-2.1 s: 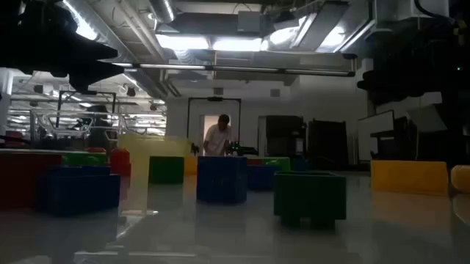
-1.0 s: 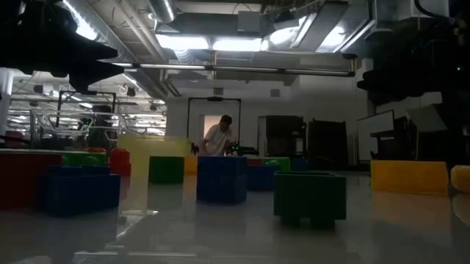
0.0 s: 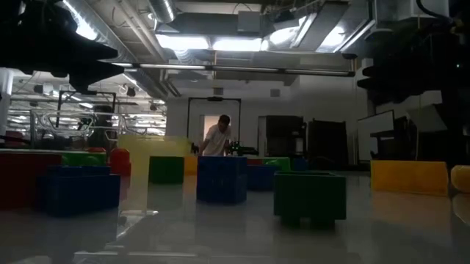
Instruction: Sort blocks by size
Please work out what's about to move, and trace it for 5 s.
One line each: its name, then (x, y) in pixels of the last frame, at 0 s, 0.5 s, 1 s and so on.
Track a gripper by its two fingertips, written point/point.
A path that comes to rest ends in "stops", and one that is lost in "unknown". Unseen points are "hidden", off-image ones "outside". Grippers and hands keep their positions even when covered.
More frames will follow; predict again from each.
small blue block: hidden hidden hidden hidden hidden hidden (269, 101) (201, 82) hidden hidden hidden
robot's left gripper: (123, 71)/(117, 58) (123, 71)/(118, 59) (123, 71)/(118, 60) (123, 71)/(118, 60) (123, 71)/(118, 60) (123, 71)/(118, 60) (123, 71)/(118, 59) (123, 71)/(119, 59) (123, 71)/(118, 58) (123, 57)/(117, 44) (132, 52)/(124, 42)
robot's right gripper: (359, 74)/(354, 84) (361, 67)/(355, 79) (365, 71)/(360, 78) (384, 145)/(370, 142) (390, 169)/(374, 164) (376, 167)/(368, 164) (258, 95)/(255, 95) (193, 78)/(195, 78) (161, 105)/(165, 105) (162, 107)/(168, 107) (190, 88)/(196, 87)

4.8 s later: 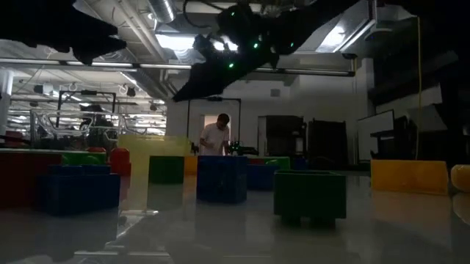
long green block: (62, 164) (62, 164) (62, 164) (61, 163) (60, 163) (55, 148) (126, 102) (174, 83) (124, 72) (101, 100) (88, 159)
robot's left gripper: (126, 46)/(119, 35) (126, 67)/(118, 55) (58, 125)/(46, 116) (41, 155)/(29, 157) (12, 177)/outside outside (117, 109)/(111, 101) (166, 104)/(169, 100) (108, 79)/(113, 81) (85, 105)/(93, 109) (82, 107)/(93, 112)
robot's right gripper: (176, 93)/(184, 92) (218, 88)/(220, 87) (241, 86)/(238, 86) (242, 76)/(234, 77) (250, 62)/(235, 64) (294, 75)/(270, 78) (295, 85)/(275, 83) (299, 87)/(280, 85) (269, 116)/(266, 114) (257, 129)/(261, 127) (254, 143)/(261, 141)

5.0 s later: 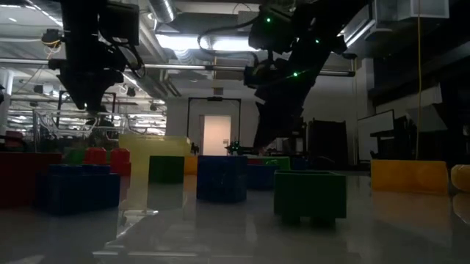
long green block: (267, 165) (253, 152) (239, 138) (217, 115) (166, 73) (135, 67) (133, 73) (126, 112) (115, 138) (104, 156) (101, 159)
robot's left gripper: (82, 107)/(93, 112) (85, 110)/(95, 114) (104, 108)/(112, 110) (116, 90)/(121, 88) (119, 52)/(120, 44) (119, 27)/(117, 14) (120, 21)/(118, 7) (121, 21)/(117, 7) (120, 21)/(117, 8) (127, 40)/(124, 29) (119, 95)/(114, 92)
robot's right gripper: (254, 143)/(261, 141) (253, 166)/(262, 164) (253, 166)/(258, 165) (213, 115)/(219, 116) (153, 59)/(162, 65) (122, 60)/(133, 66) (124, 67)/(135, 72) (122, 71)/(137, 78) (133, 74)/(148, 81) (194, 72)/(203, 74) (243, 69)/(245, 74)

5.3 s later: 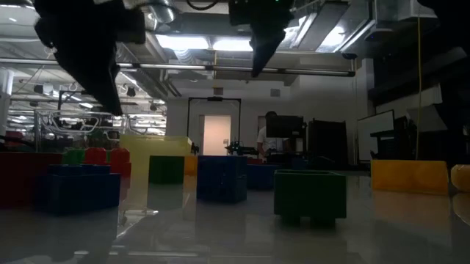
large red block: (107, 163) (107, 163) (109, 163) (110, 163) (116, 158) (135, 105) (127, 104) (109, 128) (90, 151) (85, 157) (85, 157)
robot's left gripper: (120, 116)/(118, 115) (116, 143)/(116, 145) (108, 164)/(108, 167) (106, 167)/(106, 169) (112, 164)/(113, 165) (142, 109)/(143, 105) (113, 75)/(117, 73) (94, 94)/(103, 95) (91, 99)/(101, 100) (91, 100)/(101, 100) (102, 89)/(111, 88)
robot's right gripper: (257, 68)/(255, 72) (280, 53)/(274, 59) (296, 77)/(285, 80) (291, 122)/(277, 124) (264, 113)/(255, 116) (223, 101)/(225, 101) (200, 134)/(207, 132) (193, 155)/(201, 149) (194, 163)/(201, 157) (194, 162)/(200, 157) (204, 143)/(206, 140)

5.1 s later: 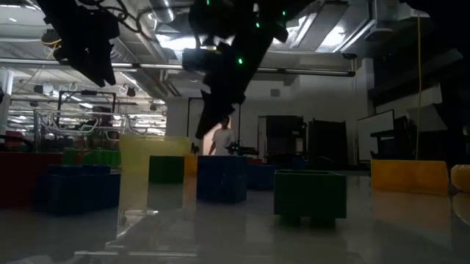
large yellow block: (195, 166) (195, 166) (197, 165) (200, 164) (203, 162) (209, 151) (206, 132) (188, 108) (172, 92) (156, 76) (145, 64)
robot's left gripper: (104, 85)/(113, 83) (105, 85)/(113, 83) (112, 85)/(117, 82) (112, 84)/(117, 81) (112, 84)/(117, 81) (112, 84)/(117, 81) (111, 78)/(115, 73) (103, 58)/(103, 47) (106, 35)/(100, 18) (113, 5)/outside (117, 1)/outside
robot's right gripper: (198, 131)/(200, 129) (210, 135)/(211, 133) (206, 143)/(210, 139) (206, 159)/(211, 147) (212, 167)/(216, 156) (213, 158)/(213, 157) (221, 135)/(221, 134) (182, 106)/(182, 105) (157, 65)/(157, 65) (151, 64)/(151, 64) (146, 76)/(146, 76)

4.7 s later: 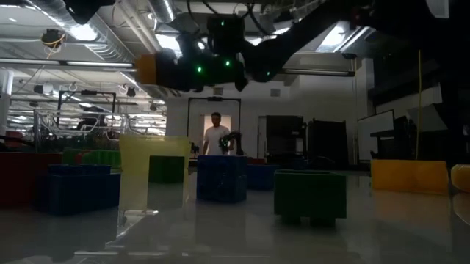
large yellow block: (150, 70) (142, 59) (126, 62) (123, 78) (124, 100) (118, 103) (119, 103) (116, 115) (100, 144) stops
robot's left gripper: (114, 2)/outside (119, 2)/outside outside outside outside (128, 22)/(124, 8) (134, 70)/(140, 74) (104, 85)/(112, 92) (103, 86)/(113, 92) (124, 69)/(128, 66) (164, 70)/(154, 63)
robot's right gripper: (149, 74)/(149, 74) (141, 63)/(142, 63) (127, 66)/(127, 67) (122, 93)/(125, 94) (126, 101)/(136, 104) (121, 105)/(131, 109) (121, 105)/(131, 109) (117, 103)/(127, 108) (123, 91)/(132, 94) (191, 95)/(196, 93) (251, 62)/(252, 62)

